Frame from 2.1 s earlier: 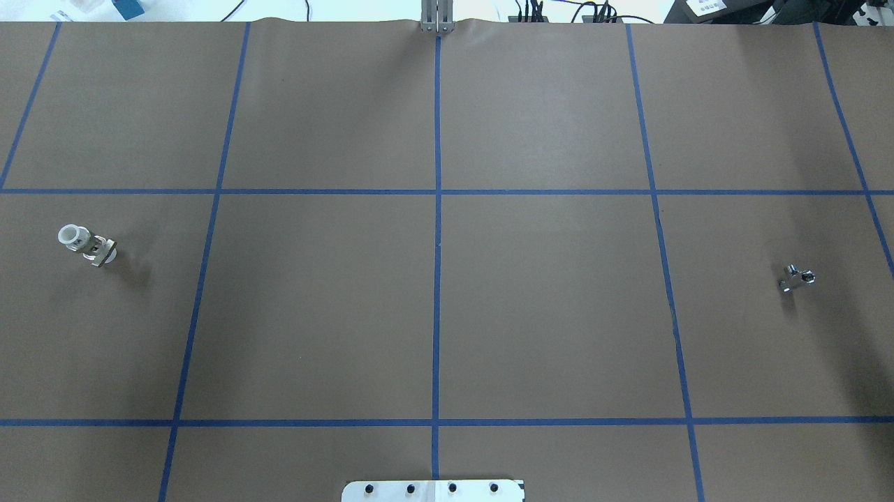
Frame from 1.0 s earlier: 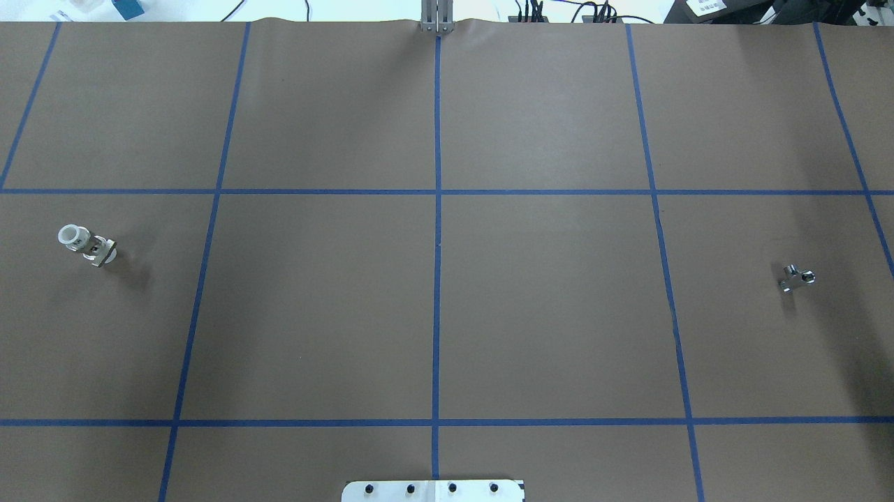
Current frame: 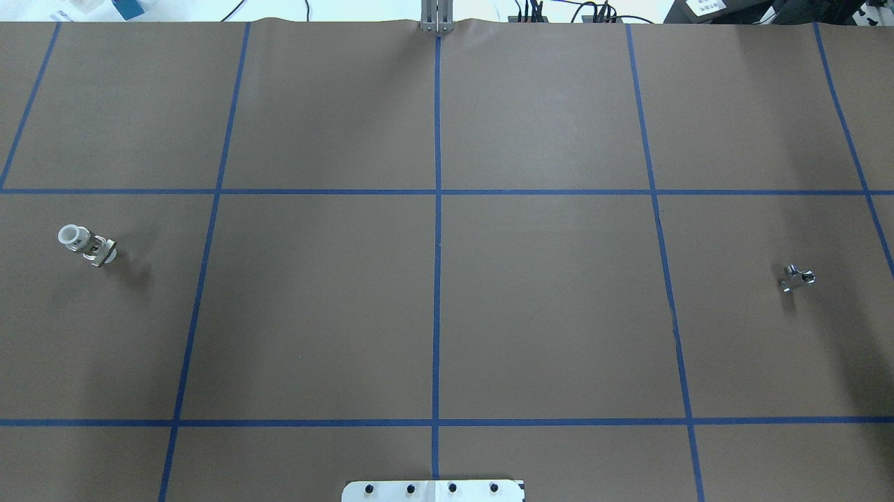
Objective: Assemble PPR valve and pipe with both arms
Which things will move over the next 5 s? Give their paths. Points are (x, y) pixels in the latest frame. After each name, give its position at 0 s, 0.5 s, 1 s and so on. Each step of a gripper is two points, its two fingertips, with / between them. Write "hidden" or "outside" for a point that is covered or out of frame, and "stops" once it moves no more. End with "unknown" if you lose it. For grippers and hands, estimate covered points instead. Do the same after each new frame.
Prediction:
white PPR valve: (88, 245) (88, 245) (88, 245) (88, 245) (88, 245) (88, 245) (91, 246) (150, 234) (239, 214) (328, 195) (415, 183)
robot's left gripper: outside outside outside/(45, 231) (35, 219)/(90, 227) (36, 225)/(90, 232) (52, 233)/(102, 237) (66, 238)/(97, 240) (85, 227)/(106, 229) (164, 186)/(187, 185) (319, 182)/(342, 180) (410, 176)/(432, 173)

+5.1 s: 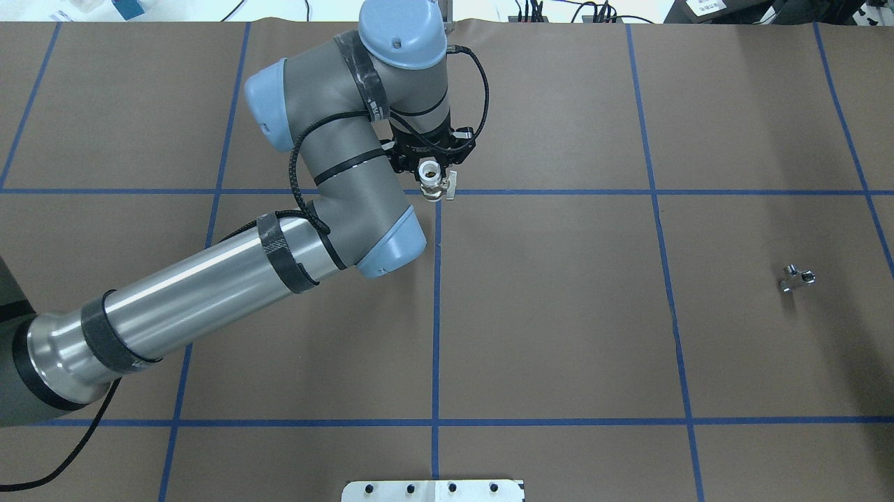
white PPR valve: (434, 180) (439, 196) (441, 204) (441, 206) stops
robot's left gripper: (417, 176)/(439, 173) (425, 191)/(446, 189) (427, 199)/(448, 197) (427, 200)/(448, 198) (427, 200)/(448, 198) (426, 201)/(447, 199) (426, 201)/(446, 199) (425, 202)/(446, 200) (426, 205)/(447, 203) (417, 206)/(453, 203) (408, 205)/(450, 202)

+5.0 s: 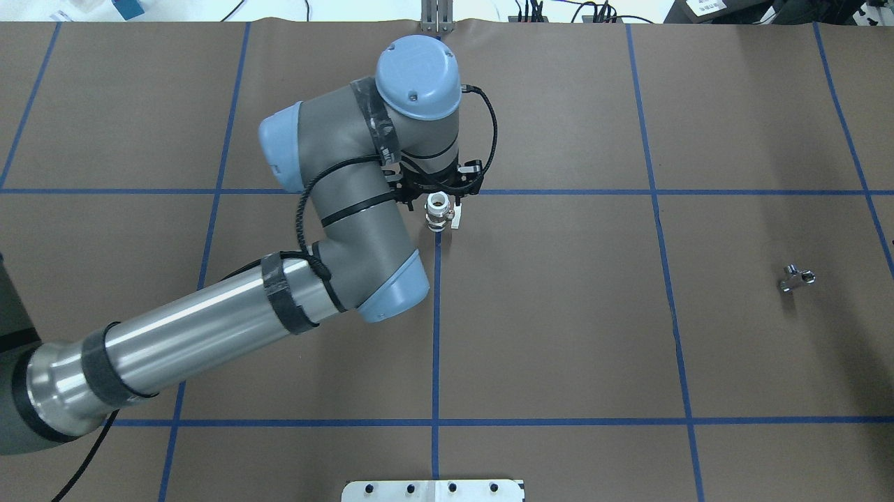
chrome pipe fitting: (796, 279) (796, 279) (796, 279) (796, 279) (796, 279) (796, 278) (796, 278) (792, 268) (698, 217) (585, 156) (477, 165)
robot's left gripper: (411, 205)/(452, 201) (291, 225)/(338, 224) (153, 218)/(201, 219) (130, 217)/(184, 218) (130, 216)/(186, 217) (130, 215)/(186, 216) (130, 215)/(186, 215) (128, 214)/(186, 215) (123, 215)/(181, 216) (80, 219)/(138, 224) (38, 216)/(94, 226)
robot's right gripper: outside (882, 257)/outside (808, 248)/(858, 244) (775, 259)/(819, 254) (783, 268)/(813, 266) (789, 277)/(817, 274) (792, 279)/(816, 277) (791, 273)/(805, 272) (734, 217)/(748, 218) (587, 148)/(603, 152) (462, 160)/(477, 167)

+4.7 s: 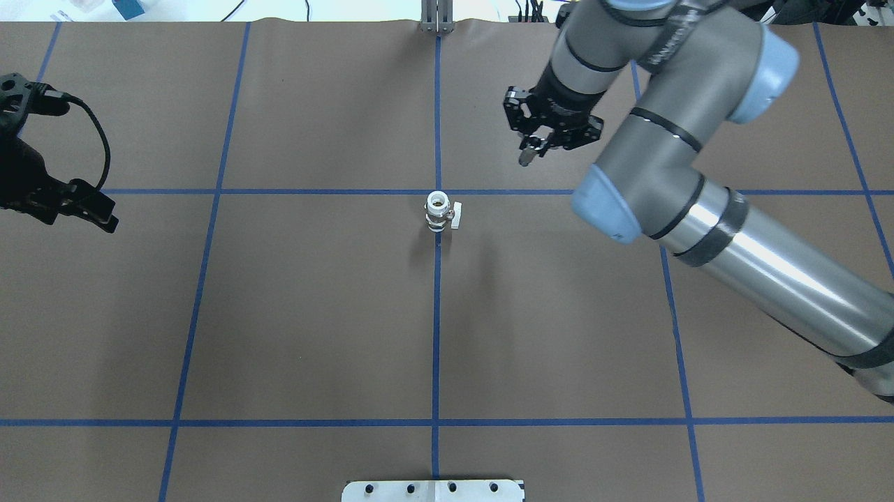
chrome pipe fitting: (531, 149) (457, 172) (448, 183) (442, 183) (435, 183) (436, 183) (438, 184) stops
robot's left gripper: (57, 218)/(114, 226) (36, 216)/(92, 226) stops
robot's right gripper: (526, 147)/(541, 152) (448, 168)/(463, 175) (442, 180)/(457, 186) (439, 184)/(454, 191) (427, 182)/(442, 188) (429, 182)/(444, 189) (432, 183)/(446, 189) stops

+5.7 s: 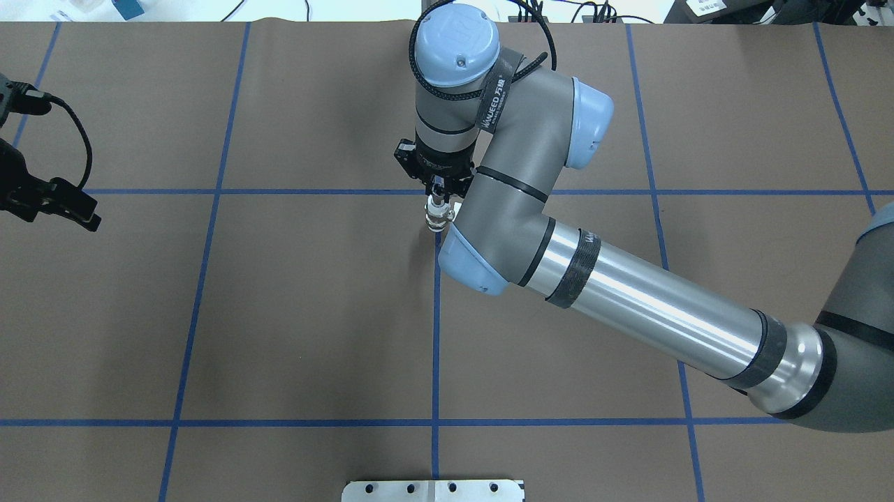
robot's left gripper: (36, 215)/(94, 225) (35, 215)/(94, 225) (35, 214)/(94, 224) (35, 214)/(94, 223) (36, 214)/(95, 223) (24, 205)/(84, 216) outside/(13, 201) outside outside outside outside
robot's right gripper: (432, 191)/(447, 197) (432, 192)/(447, 198) (429, 190)/(452, 199) (426, 188)/(451, 198) (456, 180)/(486, 192) (580, 177)/(612, 186) (737, 172)/(775, 173) (851, 184)/(891, 182) (893, 188)/outside outside outside

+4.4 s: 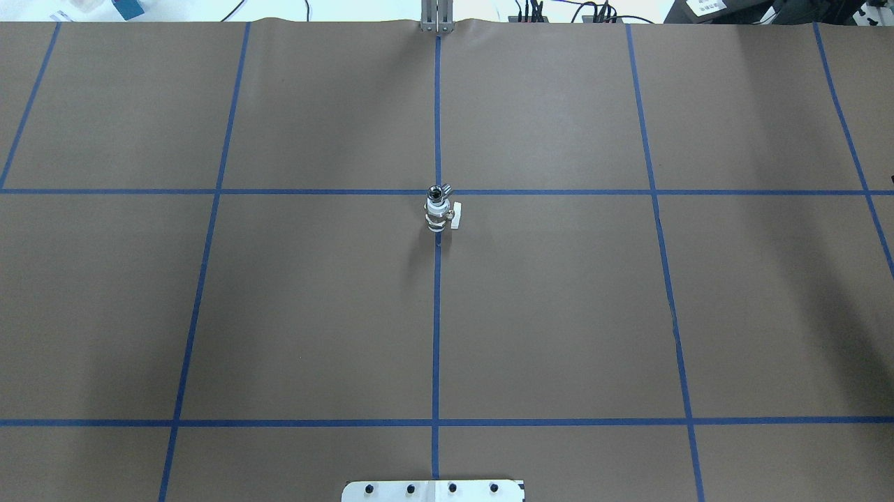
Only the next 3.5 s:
robot's right gripper: outside outside (889, 168)/outside (879, 158)/outside (868, 152)/outside (865, 150)/outside stops

